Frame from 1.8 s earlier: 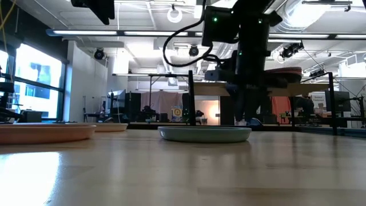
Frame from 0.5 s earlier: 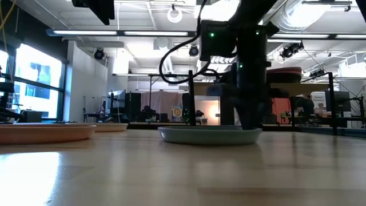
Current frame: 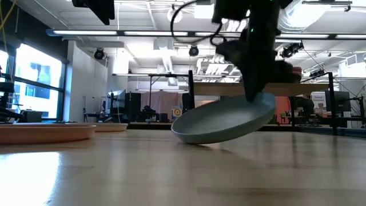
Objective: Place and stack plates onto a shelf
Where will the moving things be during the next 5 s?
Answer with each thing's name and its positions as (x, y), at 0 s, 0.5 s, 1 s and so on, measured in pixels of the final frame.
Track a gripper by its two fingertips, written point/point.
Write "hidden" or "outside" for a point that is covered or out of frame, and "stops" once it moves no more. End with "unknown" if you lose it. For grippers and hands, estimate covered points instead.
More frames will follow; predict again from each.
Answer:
green plate: (224, 118) (221, 91) (219, 63) (216, 58) (216, 68) (222, 75) (225, 75) (222, 76) (220, 76) stops
robot's right gripper: (250, 102)/(250, 102) (248, 70)/(248, 70) (247, 48)/(247, 48) (240, 54)/(240, 54) (241, 66)/(241, 66) (246, 73)/(246, 73) (250, 74)/(250, 74) (242, 70)/(242, 70) (239, 76)/(239, 76) (239, 76)/(240, 76) (235, 74)/(238, 75)

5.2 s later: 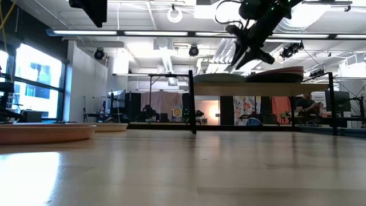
orange plate: (39, 133) (39, 133) (39, 133) (39, 133) (39, 133) (45, 130) (75, 116) (109, 97) (147, 70) (176, 51) (168, 57)
robot's left gripper: (101, 28)/(105, 24) (83, 45)/(88, 41) (67, 87)/(74, 83) (52, 119)/(59, 114) (34, 137)/(40, 133) (35, 141)/(38, 139) (49, 121)/(49, 121) (109, 76)/(109, 76) (142, 49)/(142, 49) (145, 54)/(145, 54) (134, 59)/(134, 59)
robot's right gripper: (231, 67)/(235, 69) (231, 51)/(233, 54) (231, 51)/(233, 54) (232, 52)/(234, 56) (232, 53)/(235, 56) (233, 53)/(235, 56) (232, 53)/(235, 56) (229, 50)/(232, 54) (225, 47)/(228, 50) (212, 45)/(214, 49) (208, 55)/(213, 62)

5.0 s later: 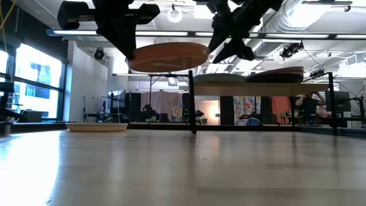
orange plate: (168, 57) (166, 58) (168, 58) (171, 57) (174, 60) (177, 65) (180, 70) (193, 49) (212, 53) (218, 65) (221, 71)
robot's left gripper: (134, 59)/(134, 59) (132, 59)/(132, 59) (139, 56)/(139, 56) (144, 54)/(144, 54) (149, 52)/(147, 53) (149, 53)/(145, 52) (155, 29)/(152, 28) (139, 35)/(137, 34) stops
robot's right gripper: (208, 55)/(213, 62) (202, 56)/(208, 64) (202, 59)/(205, 62) (204, 61)/(204, 62) (208, 65)/(208, 65) (208, 65)/(208, 65) (210, 69)/(210, 69) (219, 45)/(219, 45) (238, 47)/(238, 47) (242, 58)/(242, 58) (239, 66)/(239, 66)

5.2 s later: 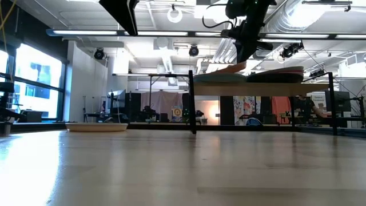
robot's left gripper: (137, 36)/(134, 35) (136, 36)/(134, 35) (136, 36)/(134, 35) (135, 36)/(134, 35) (135, 36)/(134, 35) (135, 36)/(134, 35) (133, 37)/(132, 37) (122, 41)/(121, 40) stops
robot's right gripper: (239, 66)/(239, 66) (239, 66)/(240, 67) (235, 63)/(239, 65) (221, 48)/(224, 52) (214, 68)/(218, 70) (216, 74)/(220, 75) (238, 66)/(242, 67) (273, 33)/(274, 37) (309, 8)/(304, 15) outside outside

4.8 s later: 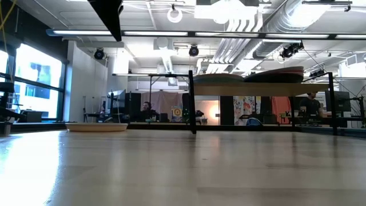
beige plate: hidden hidden hidden hidden hidden hidden hidden (318, 100) (246, 62) (217, 52) (216, 65)
robot's left gripper: (120, 41)/(120, 41) (120, 41)/(120, 41) (121, 42)/(120, 42) (121, 42)/(121, 42) (122, 42)/(122, 41) (125, 41)/(125, 41) (125, 41)/(125, 41) (127, 40)/(128, 40) stops
robot's right gripper: outside outside outside outside outside outside outside (308, 80)/(308, 80) (242, 51)/(242, 51) (234, 46)/(234, 46) (236, 61)/(236, 61)

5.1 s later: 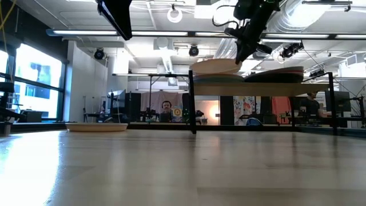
beige plate: (216, 68) (218, 70) (219, 72) stops
robot's right gripper: (237, 64)/(237, 64) (239, 67)/(239, 67) (239, 67)/(239, 67) (237, 67)/(240, 68) (240, 66)/(243, 67) (240, 72)/(243, 73) (240, 72)/(242, 73) (250, 73)/(252, 73) (252, 72)/(254, 73) (256, 73)/(259, 74) (260, 72)/(262, 72)

